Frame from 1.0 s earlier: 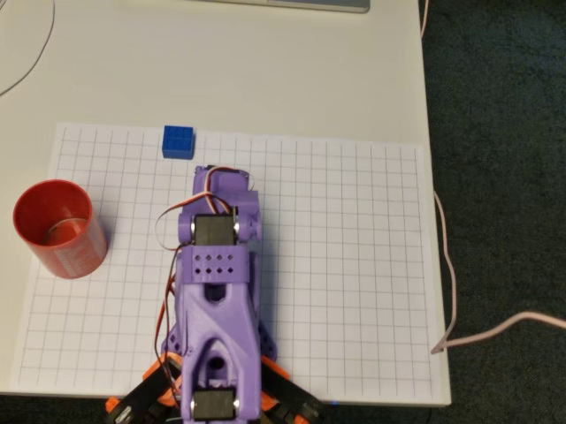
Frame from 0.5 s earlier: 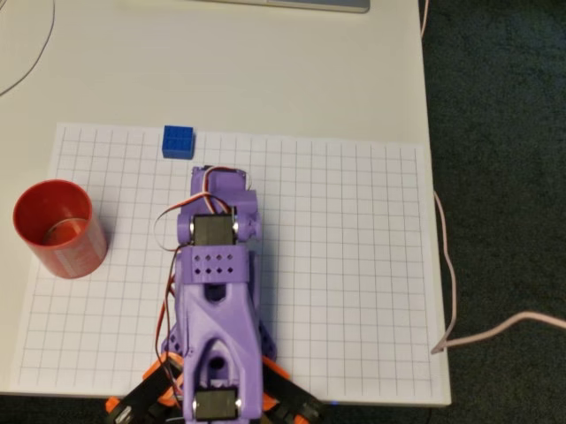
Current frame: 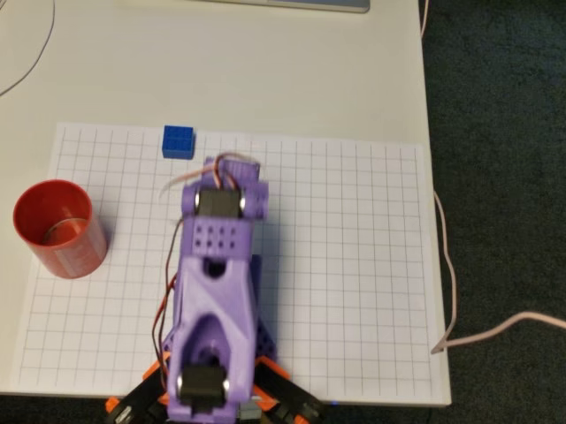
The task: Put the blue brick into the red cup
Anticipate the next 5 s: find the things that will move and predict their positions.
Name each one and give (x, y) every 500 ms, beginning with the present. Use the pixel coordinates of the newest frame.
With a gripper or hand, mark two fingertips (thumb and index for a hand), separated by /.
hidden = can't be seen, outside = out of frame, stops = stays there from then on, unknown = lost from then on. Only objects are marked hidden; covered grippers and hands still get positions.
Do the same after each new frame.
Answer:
blue brick: (179, 142) (179, 142) (179, 142) (179, 142) (179, 142) hidden hidden hidden hidden (19, 182) (25, 201)
gripper: (235, 190)/(235, 190) (220, 127)/(220, 127) (164, 111)/(164, 111) (153, 138)/(153, 138) (170, 135)/(170, 135) (171, 151)/(178, 88) (178, 166)/(181, 138) (199, 145)/(204, 126) (90, 96)/(80, 70) (35, 190)/(14, 170) (43, 210)/(23, 190)

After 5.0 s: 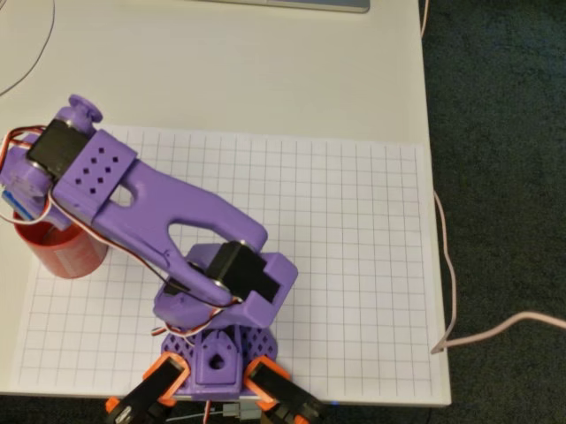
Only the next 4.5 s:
blue brick: (25, 201) (60, 229) stops
human hand: outside outside outside outside outside outside outside outside (55, 0)/(103, 2) (219, 0)/(260, 2)
gripper: (43, 210)/(23, 190) (54, 203)/outside (53, 203)/outside (54, 194)/(54, 194) (175, 58)/(175, 58) (224, 80)/(224, 80) (227, 105)/(227, 105) (230, 175)/(230, 175) stops

